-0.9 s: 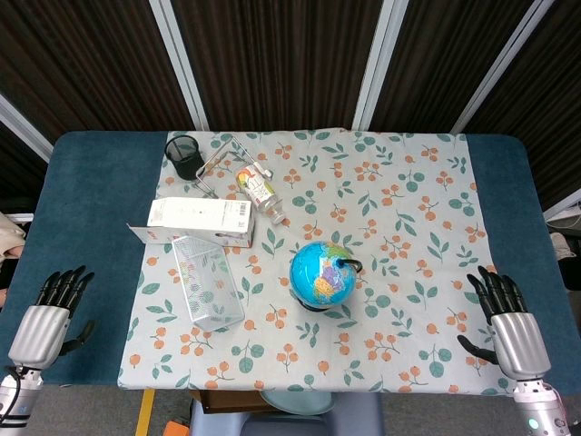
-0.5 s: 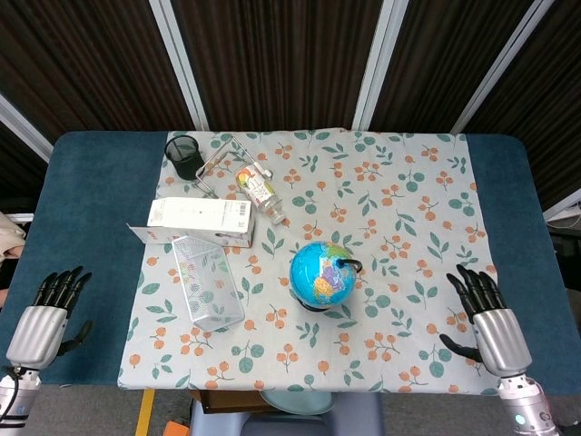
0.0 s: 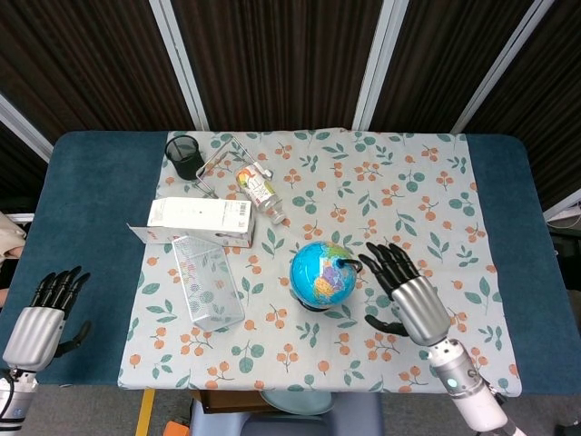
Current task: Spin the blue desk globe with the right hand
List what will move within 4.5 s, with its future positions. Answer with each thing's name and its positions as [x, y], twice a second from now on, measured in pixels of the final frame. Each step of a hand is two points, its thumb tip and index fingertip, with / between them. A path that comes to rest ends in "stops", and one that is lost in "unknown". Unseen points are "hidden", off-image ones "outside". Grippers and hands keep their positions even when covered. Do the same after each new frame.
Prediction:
right hand: [366, 316]/[359, 254] [320, 307]/[308, 244] [321, 300]/[311, 236] [338, 290]/[331, 228] [350, 282]/[346, 221] [369, 291]/[365, 231] [350, 307]/[343, 244] [318, 309]/[309, 245] [329, 298]/[323, 235] [346, 288]/[342, 228]

